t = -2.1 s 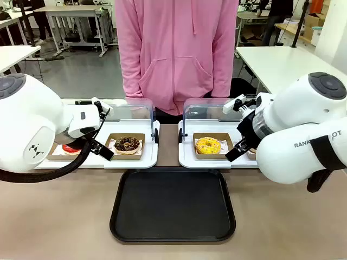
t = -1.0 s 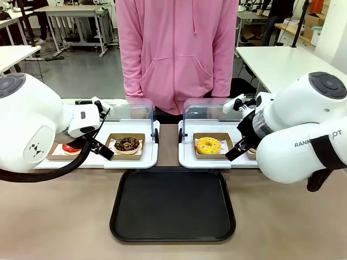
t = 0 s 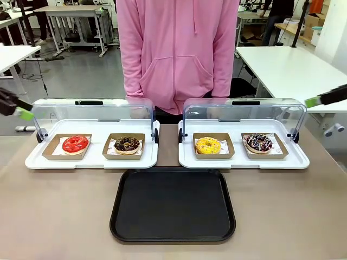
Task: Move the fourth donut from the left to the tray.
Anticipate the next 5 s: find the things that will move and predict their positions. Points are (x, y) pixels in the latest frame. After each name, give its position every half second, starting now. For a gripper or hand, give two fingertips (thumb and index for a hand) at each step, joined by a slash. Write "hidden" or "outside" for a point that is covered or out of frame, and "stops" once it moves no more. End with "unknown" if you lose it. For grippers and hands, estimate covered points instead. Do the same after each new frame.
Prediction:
robot's left gripper: (32, 119)/(31, 109) outside outside stops
robot's right gripper: (311, 100)/(300, 103) (336, 102)/(333, 107) (341, 105)/(341, 111) stops

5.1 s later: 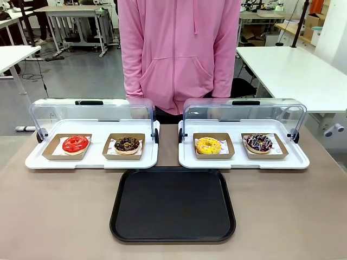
hand on the left: (146, 120)/(142, 126) (146, 120)/(141, 126) (146, 120)/(141, 126) (146, 120)/(141, 126) (146, 120)/(141, 126) (144, 120)/(139, 126) (137, 120)/(132, 126) (127, 120)/(122, 126) (130, 120)/(125, 126) (140, 120)/(136, 126) (143, 120)/(138, 126)
hand on the right: (210, 120)/(214, 125) (209, 120)/(214, 125) (209, 120)/(214, 125) (213, 117)/(216, 124) (242, 99)/(244, 109) (275, 81)/(277, 95) (269, 90)/(273, 103) stops
robot's right gripper: (341, 108)/(340, 112) (341, 108)/(340, 112) (341, 108)/(340, 112) (341, 108)/(340, 112) (341, 108)/(340, 112) (341, 108)/(340, 112) (341, 108)/(340, 112) (341, 108)/(340, 112) (341, 108)/(340, 112) (323, 111)/(322, 120) (292, 122)/(294, 141)

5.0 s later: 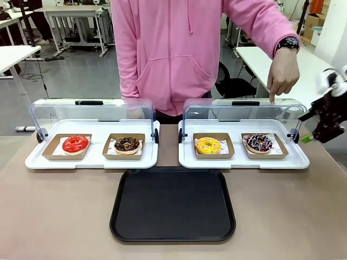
chocolate sprinkle donut with white drizzle in a cardboard box: (264, 146) (264, 146) (264, 146) (264, 146) (264, 146) (264, 146) (263, 146) (263, 145) (261, 143) (259, 137) (257, 132)
hand on the right: (269, 90)/(272, 103) (270, 90)/(272, 103) (272, 89)/(273, 103) (273, 89)/(273, 104) (273, 89)/(273, 104) (273, 89)/(273, 104) (270, 88)/(270, 103) (255, 86)/(255, 98) (242, 87)/(242, 97) (231, 99)/(232, 107) (220, 110)/(223, 117)
robot's right gripper: (292, 122)/(294, 141) (276, 136)/(282, 157) (279, 135)/(284, 156) (274, 138)/(282, 159) (272, 140)/(279, 159) (270, 144)/(275, 160) (269, 149)/(274, 161) (271, 156)/(272, 158) (272, 156)/(272, 156) (274, 152)/(274, 153) (276, 140)/(276, 141)

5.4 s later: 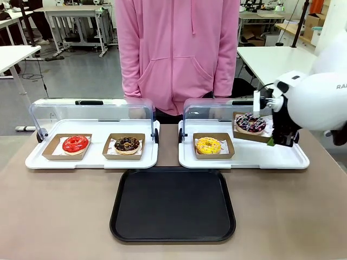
chocolate sprinkle donut with white drizzle in a cardboard box: (255, 127) (227, 139) (222, 141) (201, 149) (176, 170) (166, 185) (164, 195) stops
robot's right gripper: (265, 143)/(265, 143) (239, 155)/(239, 155) (239, 155)/(239, 155) (213, 165)/(213, 166) (188, 186)/(188, 187) (177, 206)/(177, 207) (177, 216)/(177, 216) (177, 213)/(177, 222) (177, 199)/(177, 223) (183, 184)/(181, 213) (185, 181)/(183, 212)

